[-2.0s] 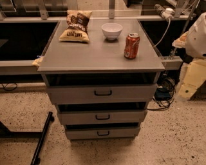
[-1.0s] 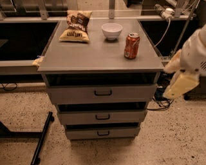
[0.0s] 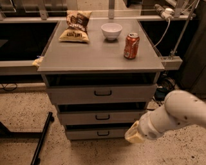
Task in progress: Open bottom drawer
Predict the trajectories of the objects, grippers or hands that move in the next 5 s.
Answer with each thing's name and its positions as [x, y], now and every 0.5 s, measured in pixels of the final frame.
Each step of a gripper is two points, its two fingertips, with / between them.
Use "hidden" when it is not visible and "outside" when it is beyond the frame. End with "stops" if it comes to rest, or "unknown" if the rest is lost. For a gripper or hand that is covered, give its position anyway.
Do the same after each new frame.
robot gripper with yellow fingers: [126, 135]/[127, 139] [125, 139]/[126, 142] [124, 149]/[125, 151] [121, 141]/[122, 144] [119, 139]/[120, 142] [122, 143]/[123, 146] [125, 144]/[125, 147] [125, 144]/[125, 147] [124, 140]/[126, 150] [123, 133]/[126, 155] [123, 129]/[126, 155]

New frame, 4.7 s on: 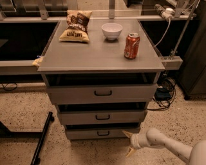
robot gripper with yellow fingers: [123, 131]/[127, 157] [123, 128]/[126, 154] [123, 125]/[126, 152] [123, 123]/[126, 150] [123, 123]/[126, 149] [124, 123]/[126, 147] [124, 123]/[126, 148] [124, 124]/[126, 149] [124, 124]/[127, 150] [124, 126]/[128, 152] [125, 128]/[130, 155]

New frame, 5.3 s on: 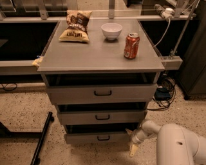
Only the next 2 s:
grey drawer with black handle: [103, 135] [103, 136] [103, 139] [103, 141] [103, 141]
robot gripper with yellow fingers: [126, 129]/[131, 156] [126, 131]/[132, 158] [126, 137]/[138, 162] [126, 145]/[143, 164] [127, 150]/[147, 164]

